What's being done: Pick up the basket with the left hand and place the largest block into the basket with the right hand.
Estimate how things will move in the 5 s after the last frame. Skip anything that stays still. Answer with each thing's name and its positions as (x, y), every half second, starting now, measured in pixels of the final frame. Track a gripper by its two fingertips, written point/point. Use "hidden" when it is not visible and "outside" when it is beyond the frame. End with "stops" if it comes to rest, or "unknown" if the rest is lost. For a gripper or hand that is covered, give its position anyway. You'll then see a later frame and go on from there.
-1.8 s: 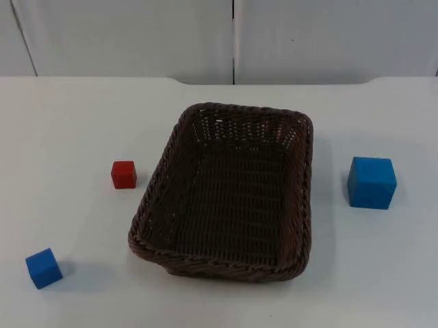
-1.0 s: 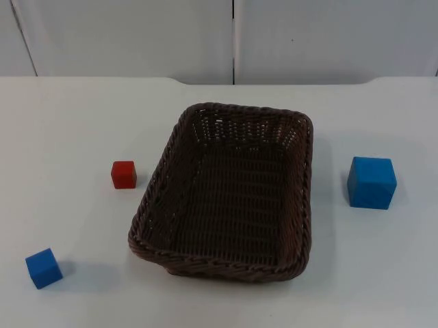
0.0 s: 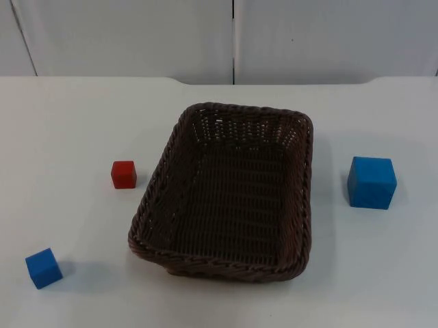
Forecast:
dark brown wicker basket: (227, 193) (227, 193) (227, 193) (227, 193) (227, 193) (227, 194) (231, 199) (235, 204) (235, 200) (230, 184) (225, 169)
left black gripper: outside outside (8, 152)/(72, 123) (55, 118)/(130, 95) (108, 141)/(177, 126) (134, 168)/(196, 157) (149, 179)/(193, 173) (165, 191)/(190, 189) (170, 193)/(183, 192) (159, 179)/(173, 178) (147, 166)/(162, 164)

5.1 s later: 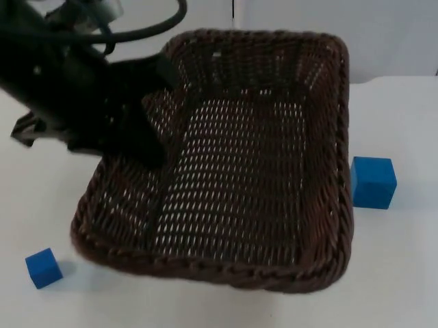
dark brown wicker basket: (224, 165) (215, 217) (214, 225) (215, 223) (215, 222) (215, 222) (214, 220) stops
left black gripper: (145, 163)/(160, 161) (132, 214)/(148, 213) (130, 223)/(146, 222) (131, 222)/(147, 221) (131, 221)/(147, 221) (131, 221)/(147, 221) (131, 220)/(147, 219) stops
right black gripper: outside outside outside outside outside outside outside outside (386, 137)/(436, 142) (361, 157)/(424, 163) (336, 177)/(412, 183)

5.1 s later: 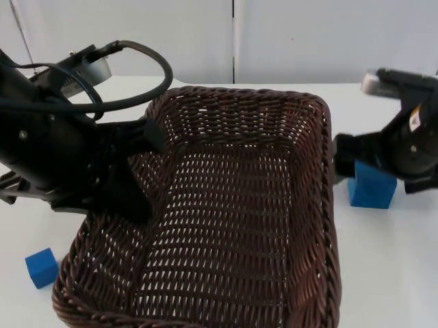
large blue cube: (372, 182) (371, 184) (410, 100) hidden hidden hidden (423, 0) (355, 19) (279, 98) (270, 134) (260, 170)
right black gripper: (331, 181)/(410, 187) (345, 185)/(397, 184) (388, 105)/(429, 97) outside outside outside (417, 8)/(431, 0) (344, 33)/(383, 15) (259, 110)/(300, 73) (245, 105)/(281, 63) (231, 99)/(262, 53)

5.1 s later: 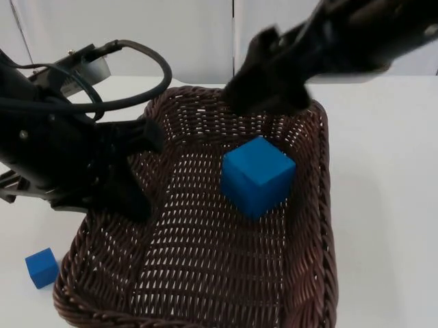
dark brown wicker basket: (212, 219) (212, 219) (209, 211) (222, 197) (239, 190) (250, 188) (251, 195) stops
large blue cube: (258, 177) (258, 177) (254, 169) (261, 160) (271, 160) (277, 164) (279, 172) stops
left black gripper: (131, 217)/(146, 216) (131, 217)/(146, 216) (130, 210)/(145, 209) (145, 198)/(160, 198) (167, 193)/(181, 193) (177, 191)/(201, 187) (152, 173)/(221, 159) (129, 117)/(205, 112) (103, 98)/(184, 96) outside outside

